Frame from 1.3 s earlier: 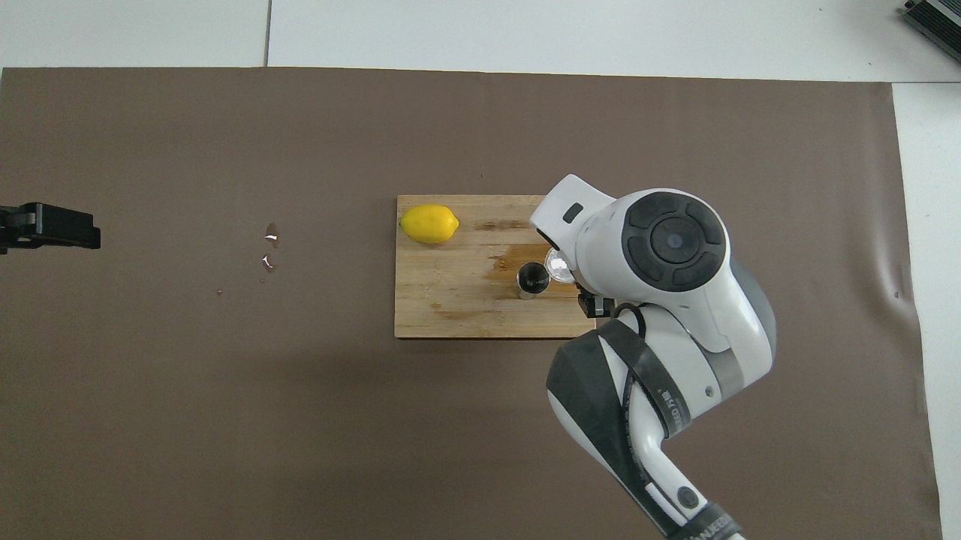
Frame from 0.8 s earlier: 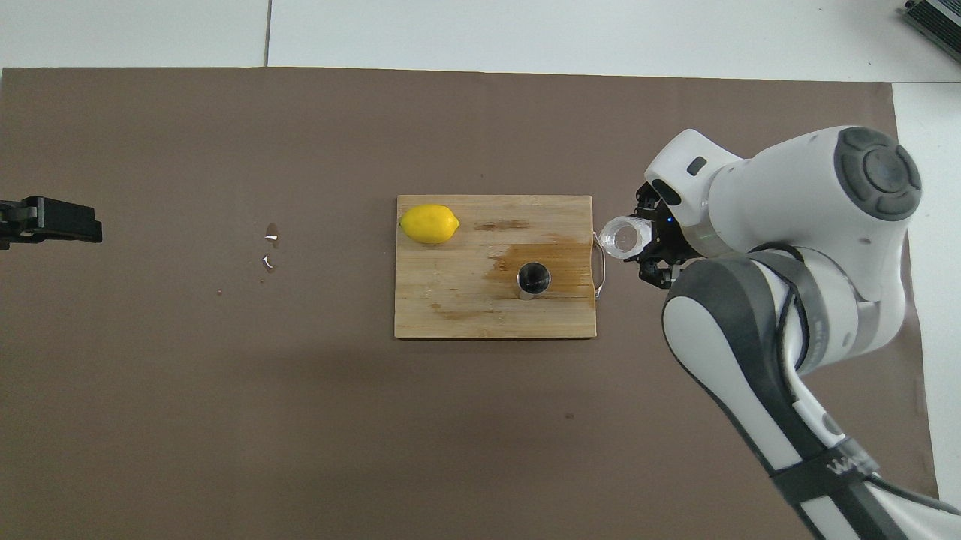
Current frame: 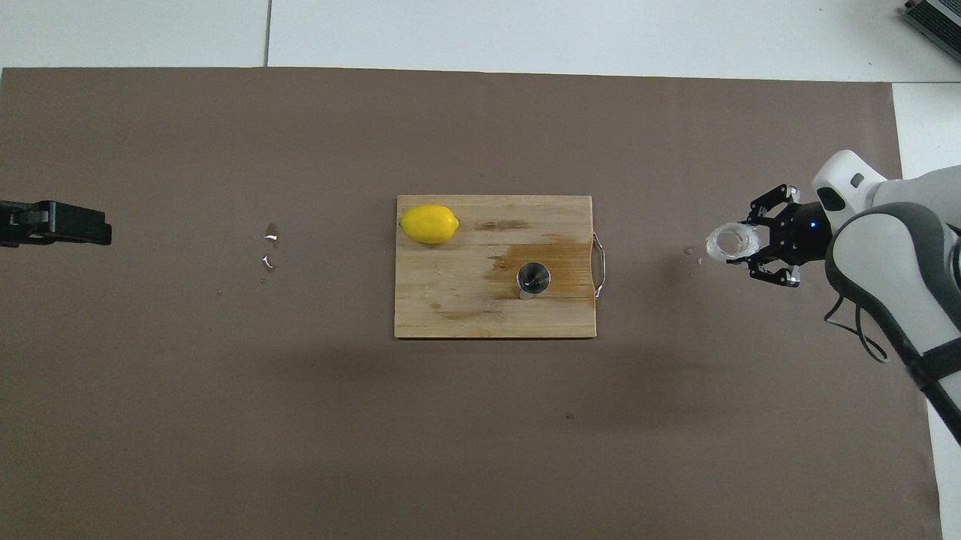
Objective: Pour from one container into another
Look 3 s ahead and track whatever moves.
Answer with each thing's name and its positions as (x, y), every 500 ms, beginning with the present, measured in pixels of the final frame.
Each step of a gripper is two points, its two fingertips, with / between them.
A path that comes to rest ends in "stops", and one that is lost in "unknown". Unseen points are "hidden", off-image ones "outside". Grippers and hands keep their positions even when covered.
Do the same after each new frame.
robot's left gripper: (101, 233)/(13, 236) (124, 236)/(38, 236) (102, 241)/(17, 244) stops
robot's right gripper: (730, 229)/(730, 258) (708, 233)/(707, 260) (714, 232)/(713, 267) (735, 216)/(727, 268) (751, 239)/(723, 283) (771, 271)/(723, 289) (804, 275)/(743, 280)

